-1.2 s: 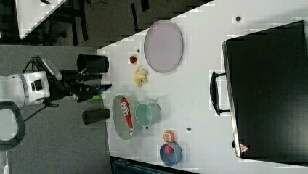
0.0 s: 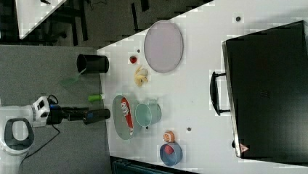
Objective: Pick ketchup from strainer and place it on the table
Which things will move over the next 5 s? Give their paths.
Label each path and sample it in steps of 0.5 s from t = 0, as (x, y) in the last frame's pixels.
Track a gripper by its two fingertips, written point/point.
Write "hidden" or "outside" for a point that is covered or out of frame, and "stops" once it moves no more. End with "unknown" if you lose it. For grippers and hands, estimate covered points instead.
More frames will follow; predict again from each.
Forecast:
red ketchup bottle: (127, 113) (127, 113) (126, 113) (126, 113) (125, 113) (123, 113) (107, 113) (125, 106) (154, 98) (175, 94) (180, 96)
black robot gripper: (98, 116)/(89, 109) (106, 116)/(98, 110) (114, 115)/(107, 112) (120, 115)/(113, 112) (125, 115)/(119, 113) (129, 114)/(124, 113) (111, 114)/(106, 113) (128, 110)/(123, 107) (157, 104)/(151, 100) (177, 101)/(171, 96) (181, 102)/(175, 97)

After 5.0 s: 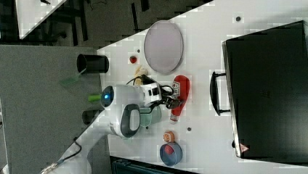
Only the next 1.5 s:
black robot gripper: (183, 102)/(177, 98) (158, 100)/(149, 91) (134, 97)/(121, 84) (120, 96)/(106, 80)

